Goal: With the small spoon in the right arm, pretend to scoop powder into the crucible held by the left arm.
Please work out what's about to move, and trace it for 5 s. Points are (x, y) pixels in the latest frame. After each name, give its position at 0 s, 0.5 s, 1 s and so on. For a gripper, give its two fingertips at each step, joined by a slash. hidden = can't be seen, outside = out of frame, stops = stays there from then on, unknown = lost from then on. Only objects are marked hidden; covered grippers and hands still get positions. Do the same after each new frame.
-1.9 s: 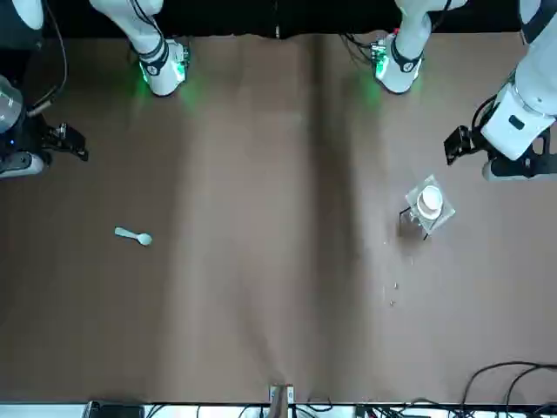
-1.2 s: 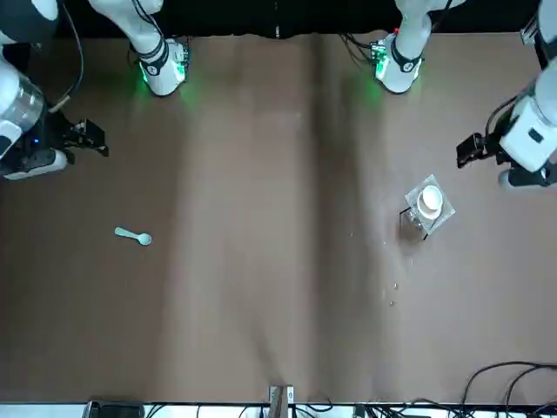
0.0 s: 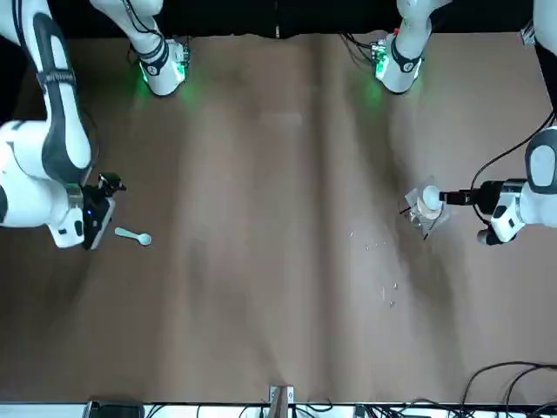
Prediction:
small pale green spoon: (134, 236) (134, 236) (134, 236) (134, 236) (134, 236) (134, 236) (134, 235) (140, 224) (186, 210) (225, 194) (249, 188)
small white crucible: (431, 199) (431, 199) (431, 198) (430, 198) (430, 198) (420, 200) (397, 200) (362, 201) (333, 200) (328, 207) (328, 208)
left gripper: (124, 191)/(125, 185) (121, 204)/(124, 198) (120, 216)/(123, 210) (122, 224)/(125, 218) (124, 232)/(127, 227) (124, 234)/(127, 230) (124, 233)/(126, 229) (130, 220)/(133, 216) (177, 202)/(181, 197) (222, 183)/(220, 177) (249, 180)/(247, 174)
right gripper: (440, 193)/(440, 200) (435, 193)/(436, 199) (432, 192)/(433, 198) (433, 192)/(434, 197) (435, 192)/(435, 197) (424, 195)/(424, 199) (400, 194)/(400, 199) (366, 194)/(366, 199) (336, 192)/(337, 198) (332, 198)/(333, 204) (331, 199)/(332, 205)

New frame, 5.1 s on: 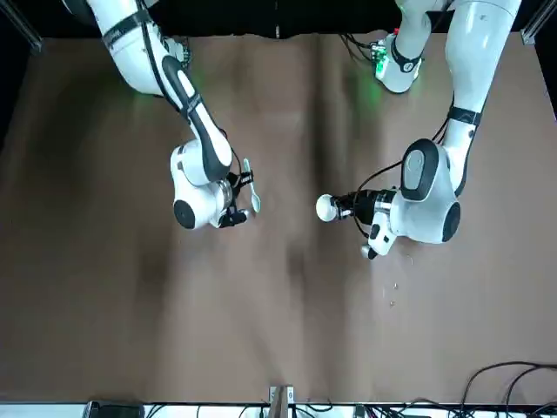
small pale green spoon: (252, 187) (248, 200) (248, 207) (255, 202) (272, 181) (280, 173) (279, 174) (278, 175) (260, 183) (215, 199) (173, 216)
small white crucible: (328, 208) (324, 208) (311, 204) (296, 201) (284, 200) (284, 201) (285, 203) (285, 205) (302, 210) (344, 218) (385, 220)
left gripper: (252, 179)/(251, 173) (250, 191)/(249, 184) (249, 193)/(248, 186) (256, 186)/(255, 179) (274, 164)/(274, 159) (283, 156)/(283, 150) (283, 158)/(283, 152) (282, 161)/(282, 154) (262, 169)/(262, 163) (215, 188)/(214, 182) (171, 206)/(169, 200)
right gripper: (331, 199)/(332, 205) (327, 199)/(328, 205) (314, 196)/(315, 202) (300, 193)/(301, 199) (288, 191)/(290, 197) (288, 191)/(290, 197) (289, 193)/(291, 200) (289, 196)/(291, 202) (306, 200)/(308, 206) (348, 209)/(349, 214) (389, 211)/(390, 216)

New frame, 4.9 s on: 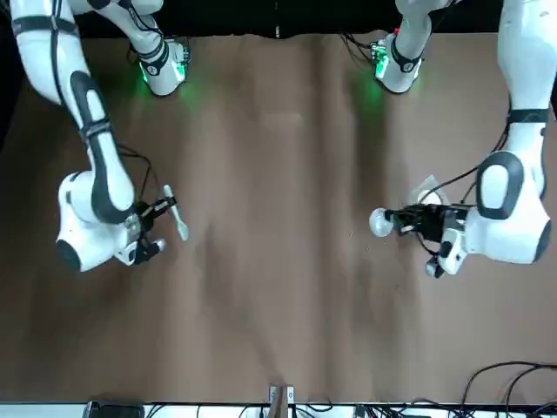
small pale green spoon: (177, 214) (152, 227) (141, 235) (132, 239) stops
small white crucible: (381, 222) (412, 209) (426, 199) (431, 197) stops
left gripper: (176, 204)/(173, 198) (143, 220)/(145, 215) (130, 231)/(132, 226) (119, 236)/(122, 232) (120, 240)/(122, 235) (121, 235)/(124, 229) (123, 229)/(126, 222) (126, 204)/(124, 197) (117, 188)/(116, 181) (95, 172)/(95, 165) (81, 163)/(82, 156)
right gripper: (385, 212)/(386, 218) (415, 202)/(415, 208) (429, 194)/(429, 199) (435, 191)/(435, 196) (433, 190)/(433, 195) (437, 198)/(438, 204) (442, 206)/(442, 213) (425, 206)/(427, 217) (452, 180)/(455, 186) (451, 166)/(453, 172) (450, 158)/(452, 163)

